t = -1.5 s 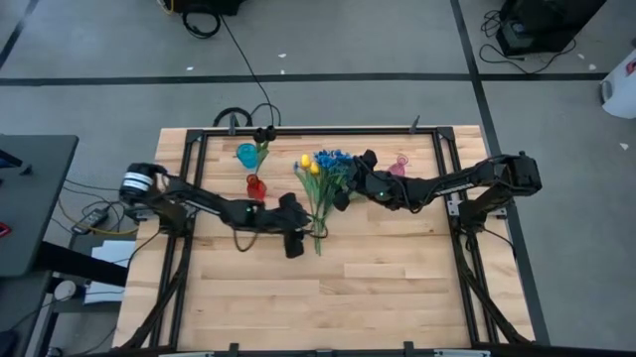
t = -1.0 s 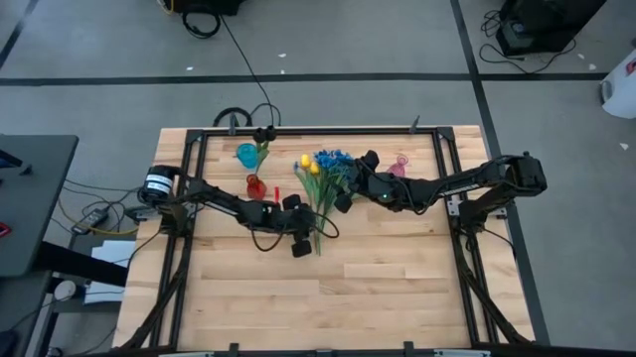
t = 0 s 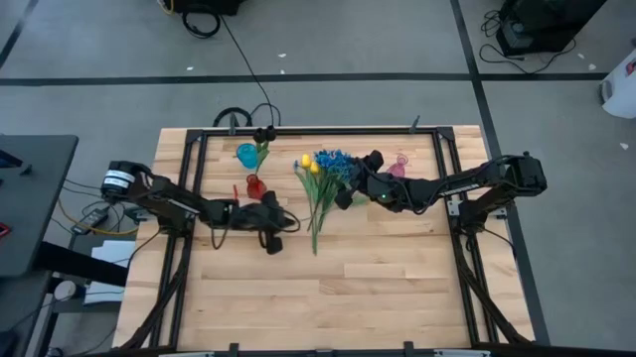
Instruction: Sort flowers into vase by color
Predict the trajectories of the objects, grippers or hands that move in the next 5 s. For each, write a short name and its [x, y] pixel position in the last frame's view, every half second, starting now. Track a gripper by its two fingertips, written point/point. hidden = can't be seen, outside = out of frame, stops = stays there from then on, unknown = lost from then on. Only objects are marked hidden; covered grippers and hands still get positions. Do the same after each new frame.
yellow tulip: [345, 203] [341, 207] [338, 211] [343, 216] [339, 220] [336, 220] [338, 239] [339, 211] [338, 192] [335, 182] [333, 183]
robot's left gripper: [295, 223]/[295, 223] [285, 227]/[285, 227] [283, 227]/[283, 227] [284, 225]/[284, 225] [285, 218]/[285, 218] [285, 214]/[285, 214] [282, 235]/[282, 236] [284, 221]/[284, 221] [284, 210]/[284, 210] stops
robot's right gripper: [330, 175]/[345, 158] [330, 175]/[346, 160] [331, 180]/[345, 164] [352, 189]/[365, 172] [356, 204]/[365, 190] [349, 206]/[357, 189] [370, 189]/[380, 171] [364, 200]/[374, 185] [331, 207]/[338, 188] [302, 199]/[309, 179] [305, 191]/[309, 180]

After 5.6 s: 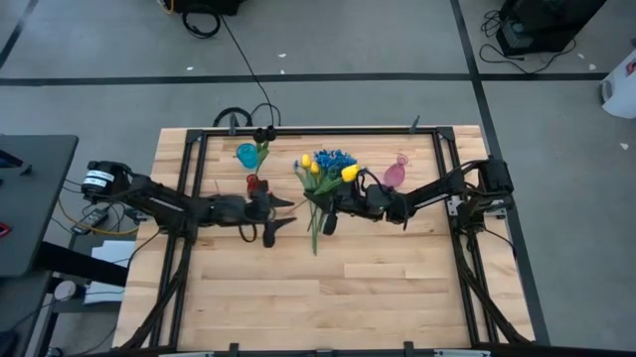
yellow tulip: [329, 185] [323, 192] [322, 195] [321, 199] [306, 194] [263, 174] [238, 156] [228, 140] [230, 140] [248, 168] [260, 182]
robot's left gripper: [295, 204]/[298, 218] [306, 200]/[308, 213] [310, 204]/[311, 210] [311, 206]/[311, 207] [295, 197]/[295, 198] [263, 186]/[263, 187] [243, 169]/[244, 170] [231, 150]/[231, 150] [235, 149]/[235, 150] [249, 178]/[249, 179] [264, 199]/[265, 199]
robot's right gripper: [304, 193]/[305, 191] [303, 203]/[304, 201] [303, 205]/[303, 203] [303, 212]/[304, 203] [315, 214]/[319, 192] [324, 203]/[331, 184] [324, 199]/[332, 180] [324, 183]/[331, 166] [323, 192]/[328, 173] [323, 197]/[328, 180] [306, 211]/[309, 194]

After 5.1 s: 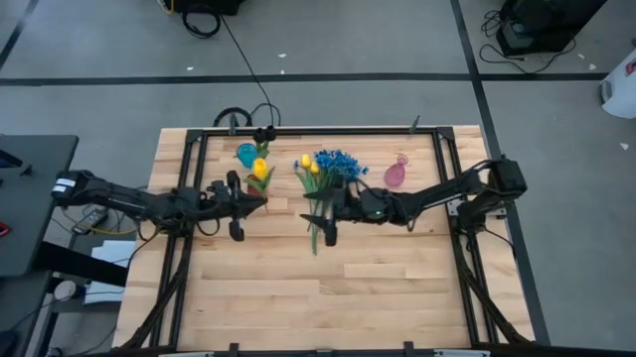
yellow tulip: [262, 183] [284, 195] [292, 196] [299, 197] [302, 197] [315, 187] [342, 173] [385, 160] [398, 151] [408, 143] [413, 138]
robot's left gripper: [268, 201]/[268, 201] [284, 209]/[284, 210] [298, 212]/[298, 212] [298, 210]/[298, 211] [297, 201]/[298, 208] [279, 192]/[282, 204] [261, 193]/[264, 206] stops
robot's right gripper: [299, 213]/[303, 195] [287, 211]/[291, 192] [288, 210]/[291, 195] [289, 206]/[290, 202] [290, 203]/[291, 202] [307, 194]/[308, 193] [336, 180]/[337, 179] [372, 167]/[373, 167] [385, 153]/[386, 152] [393, 150]/[394, 150] [397, 149]/[398, 148]

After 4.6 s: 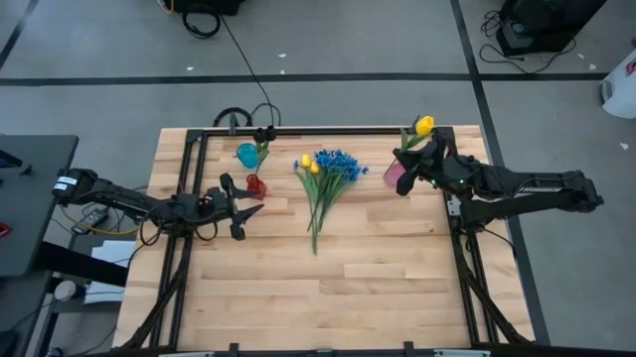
yellow tulip: [409, 142] [414, 137] [413, 138] [418, 130] [423, 121] [421, 121] [416, 124] [410, 134] [404, 146] [392, 156] [382, 163]
pink glass vase: [396, 172] [396, 172] [396, 172] [396, 172] [396, 172] [396, 173] [396, 178] [396, 180] [388, 184] [373, 190] [365, 194]
robot's right gripper: [394, 151]/[394, 150] [397, 149]/[398, 148] [399, 151]/[400, 151] [399, 149]/[400, 149] [408, 129]/[409, 128] [406, 133]/[407, 132] [403, 138]/[404, 137] [403, 150]/[404, 149] [392, 159]/[393, 158] [376, 168]/[377, 167] [363, 176]/[364, 175]

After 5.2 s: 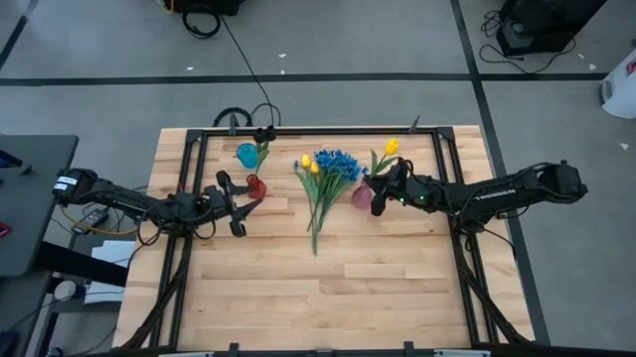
blue flower bunch: [329, 181] [329, 181] [329, 181] [329, 181] [329, 181] [329, 181] [329, 181] [333, 178] [338, 162] [343, 145] [332, 138]
robot's left gripper: [259, 188]/[263, 200] [259, 188]/[263, 200] [259, 188]/[262, 200] [277, 228]/[276, 241] [295, 229]/[300, 239] [308, 206]/[316, 213] [315, 198]/[322, 205] [321, 198]/[325, 201] [318, 189]/[320, 191] [312, 169]/[313, 171] [299, 162]/[300, 165]
robot's right gripper: [363, 179]/[364, 177] [365, 182]/[372, 173] [376, 188]/[384, 174] [389, 193]/[397, 182] [390, 206]/[397, 196] [391, 221]/[395, 209] [389, 230]/[392, 217] [389, 234]/[391, 220] [390, 234]/[392, 221] [389, 224]/[392, 211] [389, 216]/[393, 203]

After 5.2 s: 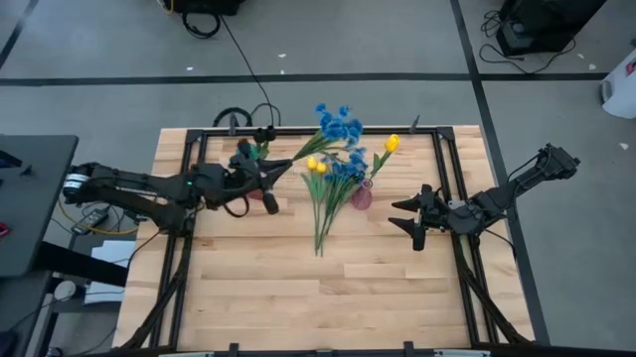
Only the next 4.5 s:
blue flower bunch: [328, 135] [277, 146] [289, 166] [301, 186] [310, 197] [311, 198] [306, 200] [301, 202] [299, 203] [296, 206]
robot's left gripper: [289, 160]/[290, 163] [254, 171]/[255, 174] [263, 187]/[263, 190] [272, 197]/[272, 200] [279, 205]/[278, 208] [282, 205]/[282, 208] [283, 204]/[283, 209] [286, 204]/[286, 216] [300, 203]/[301, 215] [302, 210]/[302, 212]
robot's right gripper: [389, 219]/[392, 205] [382, 228]/[383, 214] [343, 232]/[345, 216] [294, 222]/[299, 205] [280, 216]/[287, 191] [282, 203]/[287, 188] [284, 198]/[286, 192] [284, 197]/[285, 196] [283, 203]/[284, 201] [282, 206]/[283, 203]

